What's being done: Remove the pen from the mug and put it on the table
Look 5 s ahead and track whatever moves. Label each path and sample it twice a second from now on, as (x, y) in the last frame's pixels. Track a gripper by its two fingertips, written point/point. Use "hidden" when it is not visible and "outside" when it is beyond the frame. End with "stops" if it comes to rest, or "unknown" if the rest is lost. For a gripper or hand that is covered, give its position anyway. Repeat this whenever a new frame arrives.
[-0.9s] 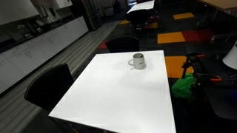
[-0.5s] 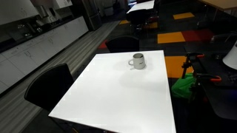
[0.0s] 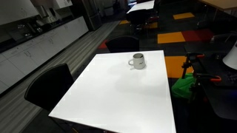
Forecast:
gripper: outside outside (160, 16)/(156, 21) (154, 31)/(150, 35) (153, 34)/(150, 39) (151, 39)/(148, 44) (145, 45)/(142, 49) (142, 49)/(140, 52) (141, 53)/(139, 55) (140, 56)/(139, 58) (141, 58)/(139, 60)

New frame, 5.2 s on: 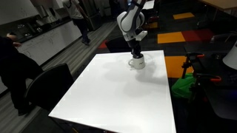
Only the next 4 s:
black pen: (139, 60) (138, 59) (137, 51) (130, 58) (123, 66) (117, 73) (120, 78) (122, 84) (124, 88)
gripper: (140, 58)/(140, 59) (140, 57)/(139, 58) (139, 49)/(139, 50) (132, 46)/(132, 47) (121, 58)/(121, 59) (120, 73)/(119, 74) (124, 81)/(124, 82) (125, 78)/(124, 86) (127, 66)/(124, 77)

